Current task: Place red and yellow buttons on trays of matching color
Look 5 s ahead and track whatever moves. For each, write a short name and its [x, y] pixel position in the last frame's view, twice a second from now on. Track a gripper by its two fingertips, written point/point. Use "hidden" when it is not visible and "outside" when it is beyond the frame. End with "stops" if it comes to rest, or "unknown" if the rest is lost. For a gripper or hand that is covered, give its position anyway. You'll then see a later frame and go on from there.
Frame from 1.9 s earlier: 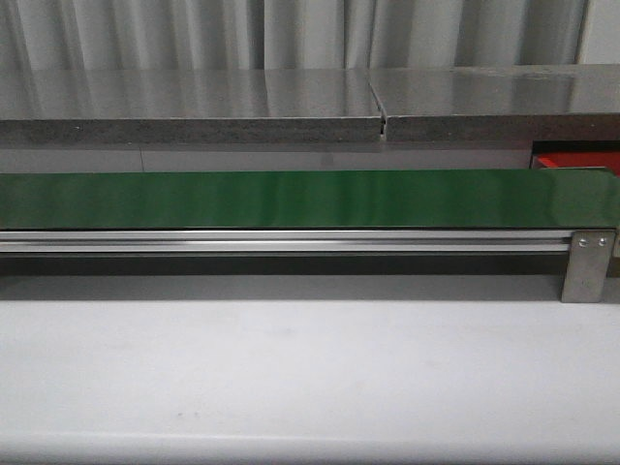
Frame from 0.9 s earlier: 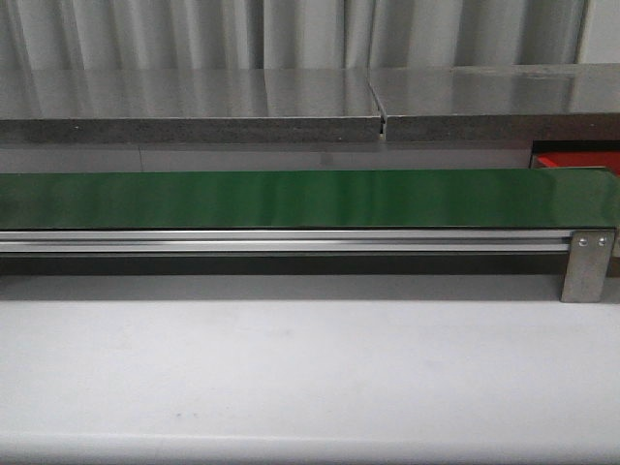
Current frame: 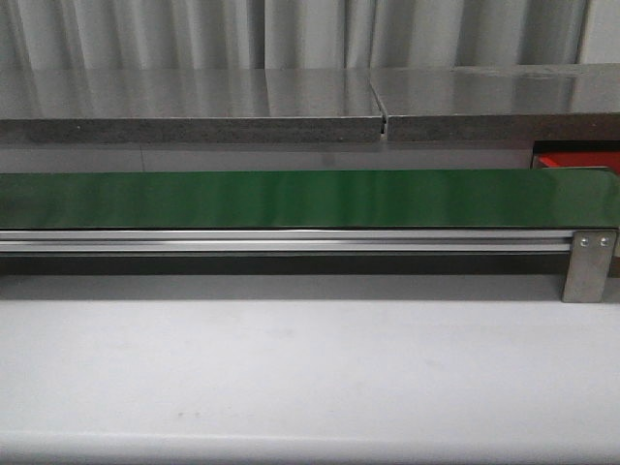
red mushroom push button: hidden hidden [0, 190] [4, 171] [14, 168] [30, 167] [50, 167] [70, 167] [91, 167] [111, 167] [130, 166]

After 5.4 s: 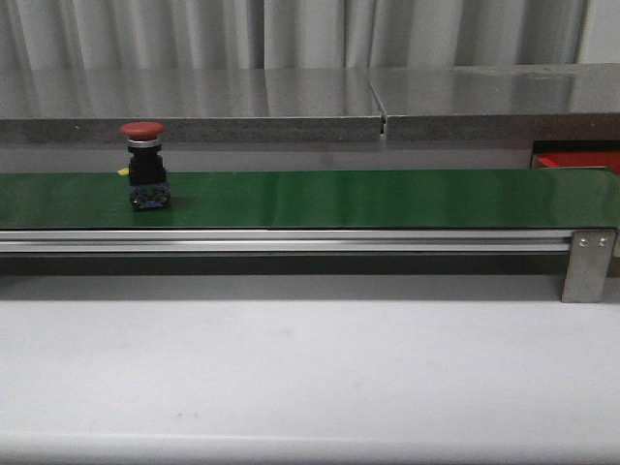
red mushroom push button: [146, 166] [166, 166] [186, 166] [208, 166] [229, 166] [247, 166] [268, 166] [289, 166] [308, 165] [328, 165] [349, 165]
yellow mushroom push button: hidden hidden hidden hidden hidden [3, 178] [12, 172] [25, 168] [44, 168] [62, 168] [82, 167]

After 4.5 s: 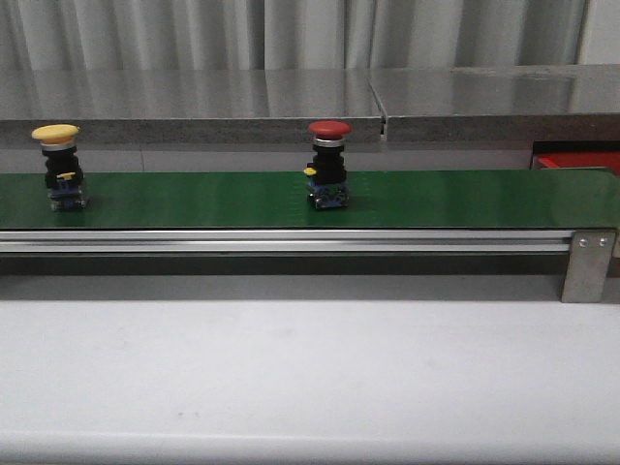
red mushroom push button: [328, 165] [349, 165] [368, 165] [389, 165] [409, 164] [487, 126] [585, 70] hidden hidden hidden hidden
yellow mushroom push button: [62, 168] [82, 167] [101, 167] [121, 166] [141, 166] [161, 166] [182, 166] [202, 166] [222, 166] [241, 166] [263, 166]
robot's right gripper: outside outside [591, 89]/outside [431, 132]/[485, 132] [391, 142]/[440, 142] [421, 117]/[450, 118] outside outside outside [610, 52]/outside [524, 86]/[575, 89]

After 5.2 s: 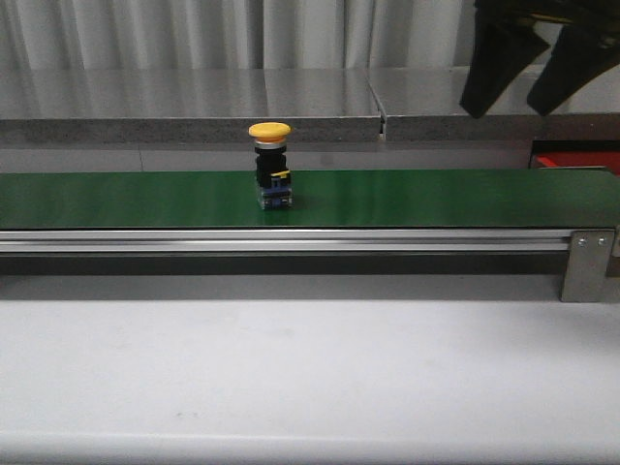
yellow mushroom push button: [272, 166] [294, 166] [318, 165] hidden hidden hidden hidden hidden hidden hidden hidden
robot's right gripper: [472, 98]/[524, 103] [345, 147]/[398, 148] [301, 129]/[351, 131] [326, 148]/[356, 146] [345, 102]/[375, 100] [570, 10]/[605, 10] outside outside outside outside outside

